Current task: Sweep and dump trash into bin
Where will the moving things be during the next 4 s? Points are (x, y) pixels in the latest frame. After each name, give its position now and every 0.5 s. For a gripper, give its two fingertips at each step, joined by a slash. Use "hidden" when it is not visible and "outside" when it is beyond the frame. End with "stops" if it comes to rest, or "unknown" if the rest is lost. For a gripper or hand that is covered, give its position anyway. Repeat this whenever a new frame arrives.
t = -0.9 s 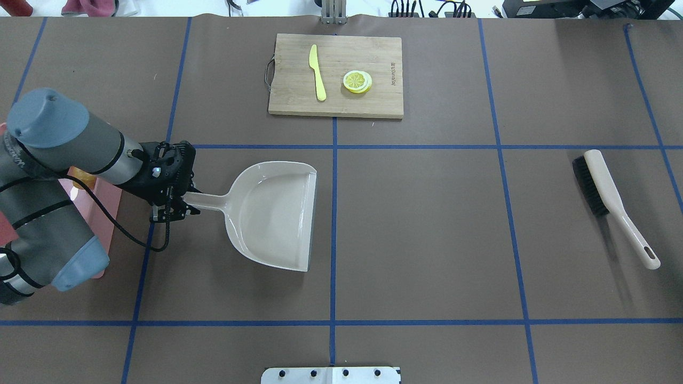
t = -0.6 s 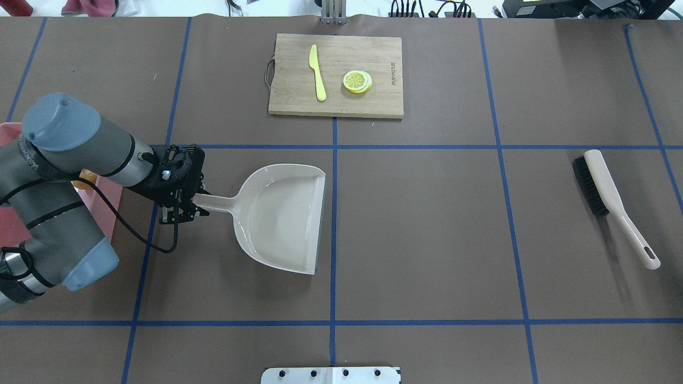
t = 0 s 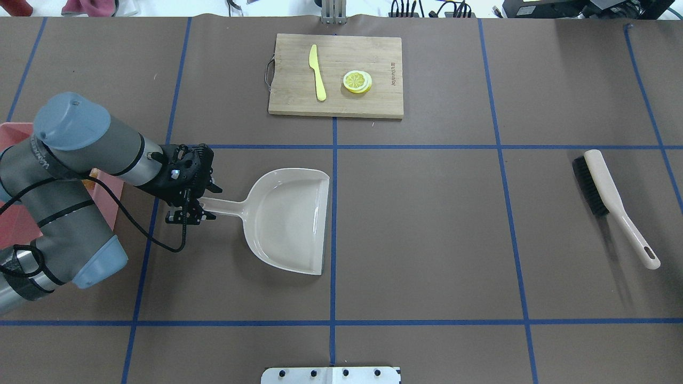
robot's left gripper: (219, 195)/(214, 216) (216, 175)/(209, 213) (150, 122)/(150, 165) (1, 103)/(19, 140) outside outside outside outside outside

